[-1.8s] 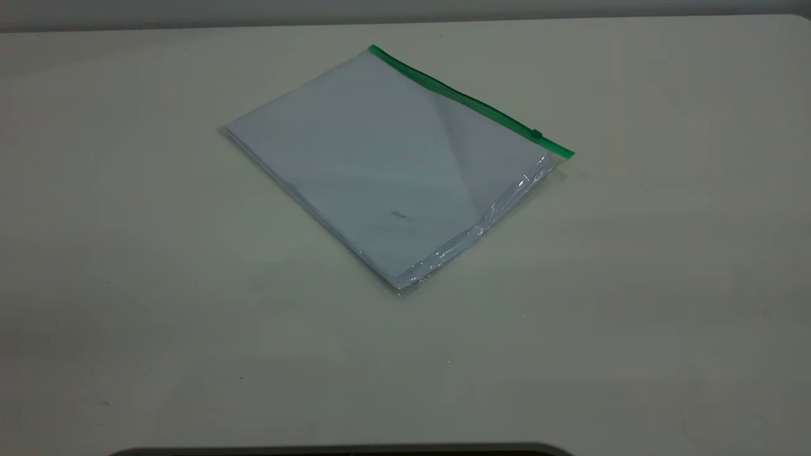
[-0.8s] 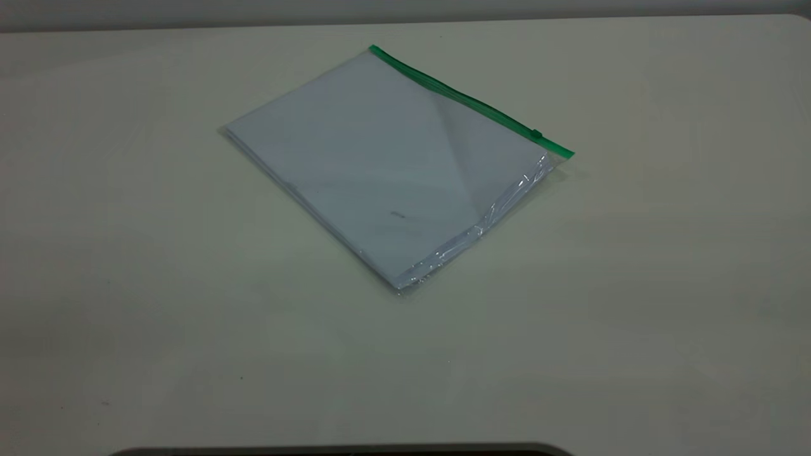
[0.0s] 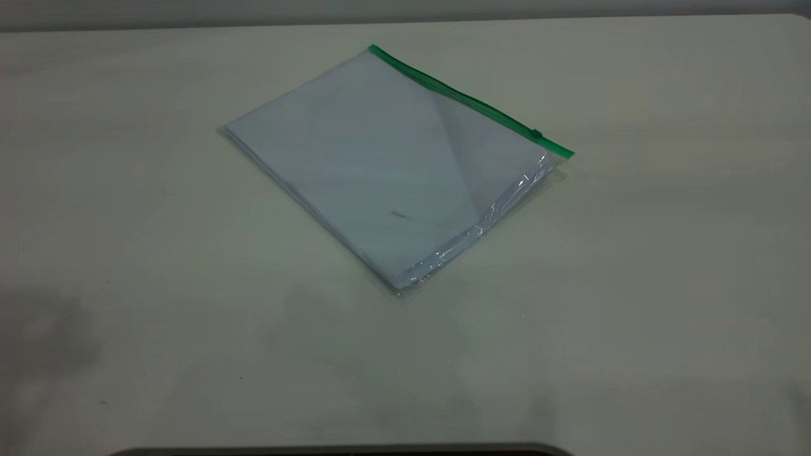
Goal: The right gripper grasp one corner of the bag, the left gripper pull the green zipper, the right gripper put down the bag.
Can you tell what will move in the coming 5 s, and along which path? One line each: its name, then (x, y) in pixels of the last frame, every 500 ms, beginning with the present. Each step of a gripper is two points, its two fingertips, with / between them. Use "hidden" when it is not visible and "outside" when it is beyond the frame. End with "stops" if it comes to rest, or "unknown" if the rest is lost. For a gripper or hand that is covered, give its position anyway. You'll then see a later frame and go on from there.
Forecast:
clear document bag with green zipper: (392, 162) (392, 162) (392, 162) (392, 162) (392, 162) (392, 162) (394, 166) (402, 189) (384, 230) (335, 246) (292, 238)
robot's left gripper: outside outside outside (173, 31)/(214, 50) (180, 30)/(220, 50) (181, 29)/(220, 49) (181, 28)/(221, 48) (208, 12)/(235, 45) outside/(318, 42) (313, 6)/(319, 51) (308, 29)/(309, 72)
robot's right gripper: outside outside (675, 100)/(718, 115) (599, 135)/(629, 154) (538, 161)/(566, 177) (525, 157)/(551, 173) (505, 162)/(512, 165) (533, 147)/(533, 147) (506, 146)/(506, 145) (460, 185)/(460, 184) (395, 132)/(396, 131)

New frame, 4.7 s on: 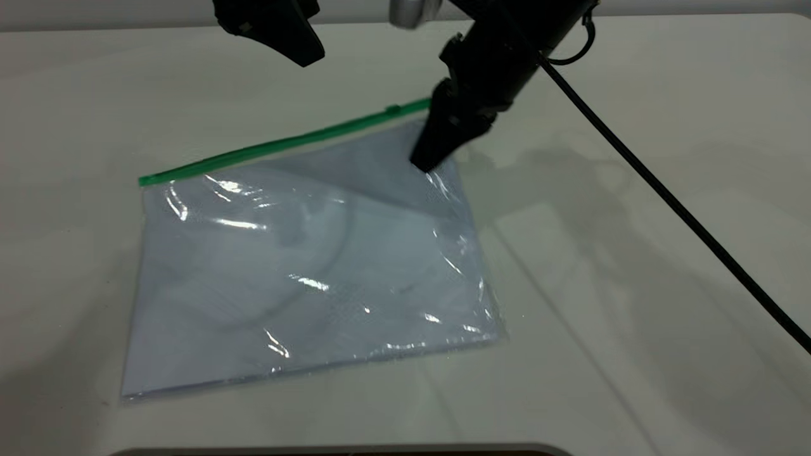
clear document bag with green zipper: (310, 253) (278, 226) (267, 221) (265, 222) (265, 222) (265, 222) (265, 222) (265, 222) (267, 221) (291, 204) (312, 174)
robot's left gripper: (309, 10)/(313, 56) (307, 36)/(305, 78) (307, 43)/(303, 86) (329, 36)/(326, 71) (332, 65)/(329, 98) (332, 71)/(331, 96) (338, 80)/(337, 93) (340, 80)/(339, 92) (342, 83)/(342, 87) (332, 74)/(332, 77) (272, 70)/(272, 73)
robot's right gripper: (423, 159)/(424, 158) (375, 123)/(376, 122) (363, 128)/(363, 127) (361, 127)/(361, 127) (360, 127)/(361, 126) (360, 127)/(360, 126) (362, 124)/(363, 124) (362, 124)/(363, 124) (362, 124)/(363, 124) (394, 100)/(395, 100) (439, 69)/(439, 69)

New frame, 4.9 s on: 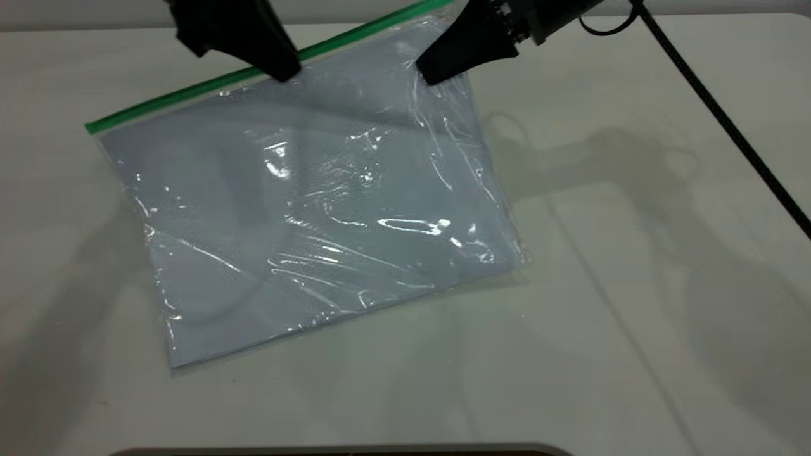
clear document bag with green zipper: (310, 176) (317, 170) (324, 170) (346, 185) (368, 200) (374, 218) (373, 229) stops
robot's left gripper: (286, 67)/(286, 71) (224, 76)/(224, 79) (156, 97)/(155, 99) (137, 107)/(136, 110) (130, 109)/(128, 114) (153, 68)/(154, 92) outside outside outside outside outside
robot's right gripper: (432, 72)/(432, 71) (451, 65)/(451, 65) (457, 64)/(458, 64) (459, 65)/(460, 65) (461, 65)/(463, 65) (476, 64)/(499, 63) outside outside outside outside outside

